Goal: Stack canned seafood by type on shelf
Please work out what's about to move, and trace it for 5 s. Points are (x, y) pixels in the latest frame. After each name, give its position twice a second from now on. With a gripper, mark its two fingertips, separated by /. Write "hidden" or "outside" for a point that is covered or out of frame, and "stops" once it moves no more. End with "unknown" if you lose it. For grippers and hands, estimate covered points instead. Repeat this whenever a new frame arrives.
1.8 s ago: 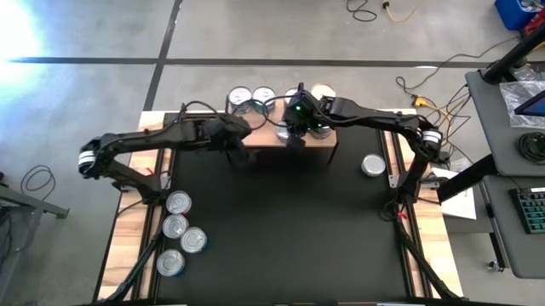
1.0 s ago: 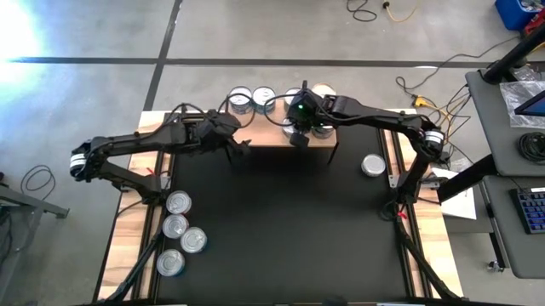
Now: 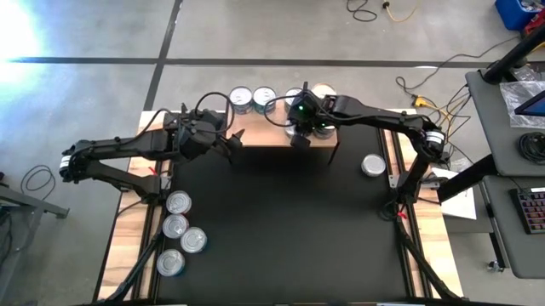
short silver-lidded can: (373, 165) (373, 165) (373, 165) hidden (373, 165) (373, 165) (373, 165) hidden (374, 166) hidden (302, 241)
left gripper: (244, 129)/(242, 139) (245, 134)/(242, 141) (245, 139)/(242, 144) (245, 142)/(242, 147) (247, 141)/(243, 147) (246, 137)/(243, 143) (239, 124)/(246, 133) (237, 118)/(255, 134) (250, 142)/(265, 163) (261, 166)/(273, 191) (268, 193)/(277, 219)
right gripper: (291, 120)/(292, 140) (290, 116)/(290, 135) (293, 119)/(293, 137) (316, 158)/(318, 179) (337, 184)/(331, 202) (348, 180)/(340, 194) (358, 168)/(350, 182) (368, 156)/(362, 178) (372, 155)/(368, 178) (348, 177)/(349, 200) (313, 214)/(319, 239)

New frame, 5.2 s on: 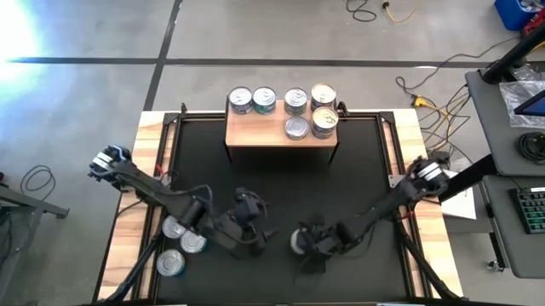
short silver-lidded can: (302, 241) (301, 247) (299, 253) (300, 253) (300, 253) (301, 255) (307, 258) (306, 248) (305, 238) (296, 206) (282, 162)
left gripper: (270, 205)/(278, 231) (267, 224)/(272, 253) (265, 243)/(267, 275) (274, 244)/(276, 275) (283, 243)/(282, 272) (302, 241)/(300, 271) (314, 245)/(310, 273) (313, 235)/(308, 263) (311, 225)/(307, 253) (302, 193)/(297, 220) (288, 150)/(283, 176)
right gripper: (300, 229)/(307, 254) (303, 234)/(308, 260) (306, 240)/(309, 266) (322, 242)/(318, 264) (319, 241)/(317, 264) (313, 243)/(311, 267) (310, 246)/(311, 269) (312, 239)/(312, 263) (314, 233)/(313, 257) (322, 220)/(321, 242) (320, 183)/(320, 200)

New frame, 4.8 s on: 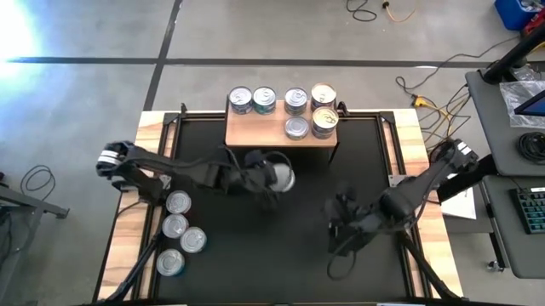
short silver-lidded can: (281, 178) (284, 139) (292, 129) (297, 122) stops
left gripper: (287, 165)/(283, 192) (290, 128)/(284, 152) (296, 119)/(291, 143) (301, 111)/(297, 135) stops
right gripper: (326, 203)/(327, 224) (310, 153)/(310, 164) (306, 136)/(306, 147) (301, 121)/(302, 133) stops

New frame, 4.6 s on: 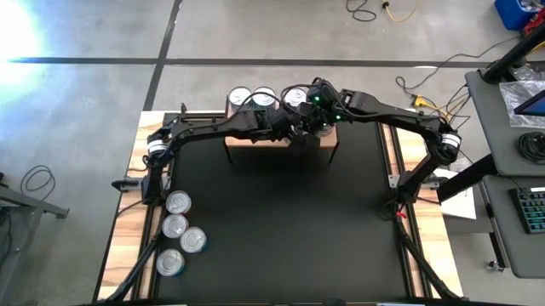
short silver-lidded can: (295, 124) (294, 124) (293, 124) (293, 124) (285, 124) (277, 127) (277, 134) (279, 135) (279, 133) (278, 131) (283, 128)
left gripper: (298, 113)/(298, 138) (298, 113)/(297, 137) (298, 113)/(296, 137) (298, 113)/(295, 137) (289, 113)/(285, 137) (279, 115)/(276, 141) (276, 122)/(274, 149) (278, 123)/(277, 149) (279, 121)/(278, 147) (279, 119)/(278, 145) (284, 117)/(282, 142)
right gripper: (296, 122)/(297, 135) (299, 122)/(300, 134) (301, 121)/(302, 133) (304, 121)/(305, 133) (302, 119)/(303, 130) (297, 121)/(298, 131) (289, 122)/(292, 138) (283, 122)/(286, 142) (279, 123)/(282, 144) (280, 120)/(283, 142) (284, 118)/(287, 140)

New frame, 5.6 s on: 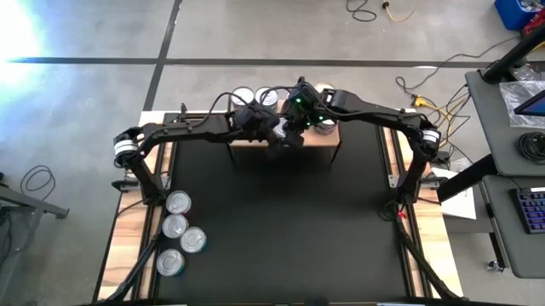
short silver-lidded can: hidden (291, 131) (294, 130) (299, 128) stops
short silver-lidded can: (284, 128) (289, 126) (295, 124) (300, 122) stops
left gripper: (285, 115)/(284, 143) (279, 110)/(280, 142) (267, 105)/(273, 136) (253, 100)/(264, 126) (244, 99)/(259, 121) (244, 103)/(259, 124) (247, 123)/(246, 148) (252, 131)/(261, 153) (251, 158)/(256, 180) (249, 189)/(246, 212) (226, 221)/(217, 238)
right gripper: (286, 117)/(289, 139) (290, 115)/(292, 138) (294, 114)/(297, 137) (299, 112)/(302, 135) (306, 110)/(308, 133) (315, 110)/(318, 130) (315, 113)/(317, 132) (316, 113)/(318, 133) (313, 122)/(316, 136) (310, 133)/(314, 140) (308, 148)/(311, 153)

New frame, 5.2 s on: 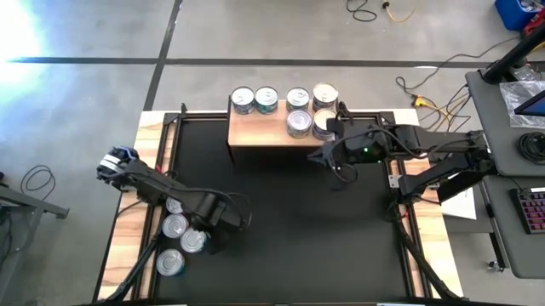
teal-labelled can: (194, 241) (194, 241) (194, 241) (194, 241) (226, 252) (256, 260) (268, 262) (270, 260) (273, 255) (277, 249) (280, 244)
left gripper: (212, 235)/(200, 247) (205, 235)/(187, 247) (205, 234)/(186, 248) (205, 234)/(185, 249) (237, 245)/(217, 260) (266, 252)/(247, 269) (270, 250)/(258, 273) (270, 246)/(263, 273) (273, 242)/(269, 270) (276, 235)/(274, 263) (279, 230)/(278, 258)
right gripper: (307, 156)/(310, 160) (309, 167)/(312, 171) (319, 203)/(321, 207) (329, 239)/(330, 242) (337, 254)/(339, 258) (339, 262)/(341, 265) (334, 258)/(336, 261) (328, 255)/(330, 260) (322, 254)/(327, 261) stops

